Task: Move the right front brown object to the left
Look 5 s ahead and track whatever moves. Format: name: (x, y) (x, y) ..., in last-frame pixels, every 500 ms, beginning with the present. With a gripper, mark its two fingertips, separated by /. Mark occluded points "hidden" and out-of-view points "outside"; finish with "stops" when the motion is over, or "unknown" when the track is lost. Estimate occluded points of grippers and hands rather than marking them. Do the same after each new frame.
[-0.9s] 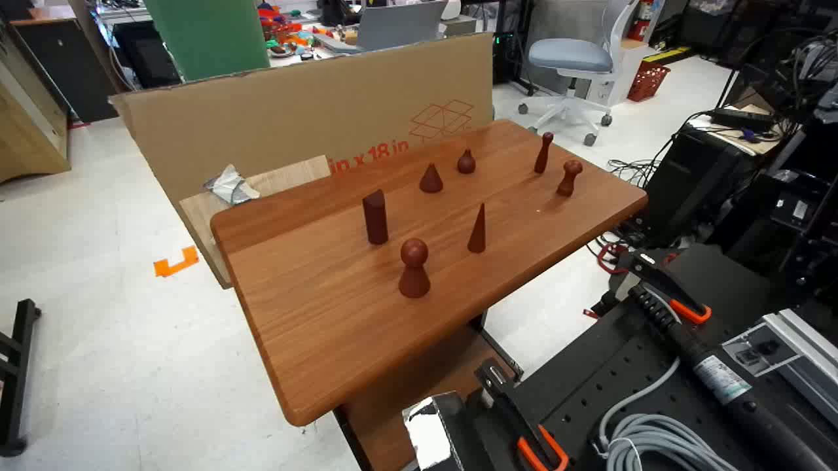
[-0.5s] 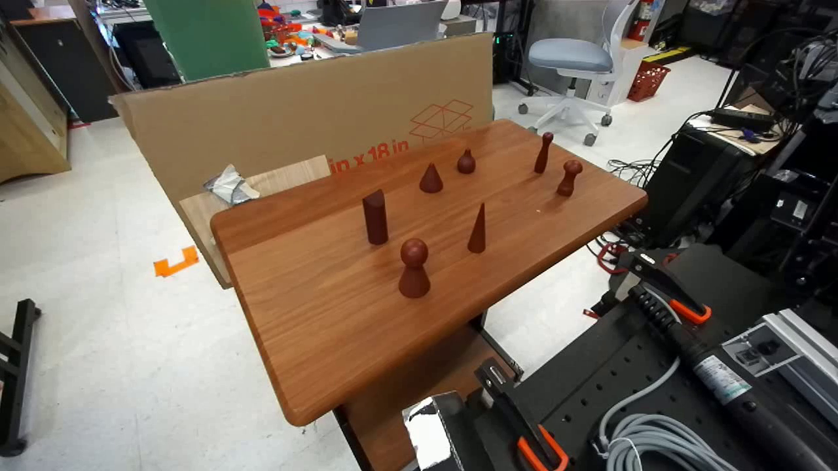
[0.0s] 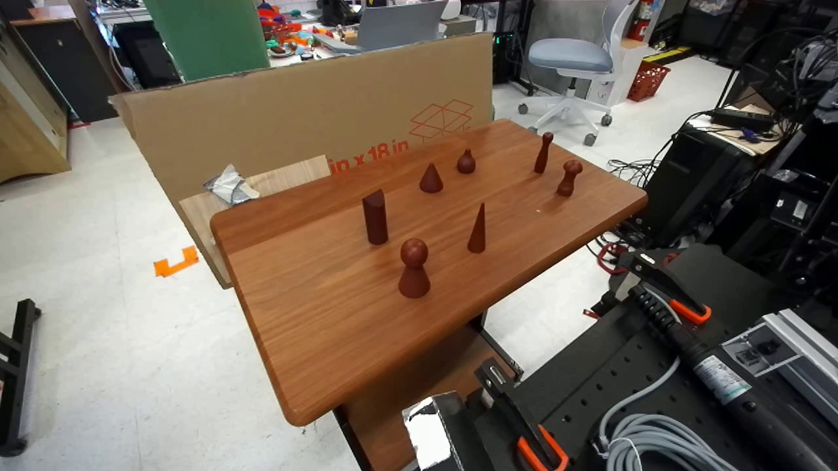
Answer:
brown wooden figurine: (570, 178) (570, 178) (570, 178) (570, 178) (570, 178) (570, 177) (568, 172) (535, 169) (510, 185) (504, 192) (503, 192)
gripper: outside outside (636, 70)/(601, 92) (615, 127)/(580, 149) (602, 163)/(567, 186) (586, 169)/(565, 183) (578, 166)/(566, 174) (546, 161)/(534, 169) (514, 181)/(503, 190) (512, 185)/(500, 195) (533, 153)/(501, 177)

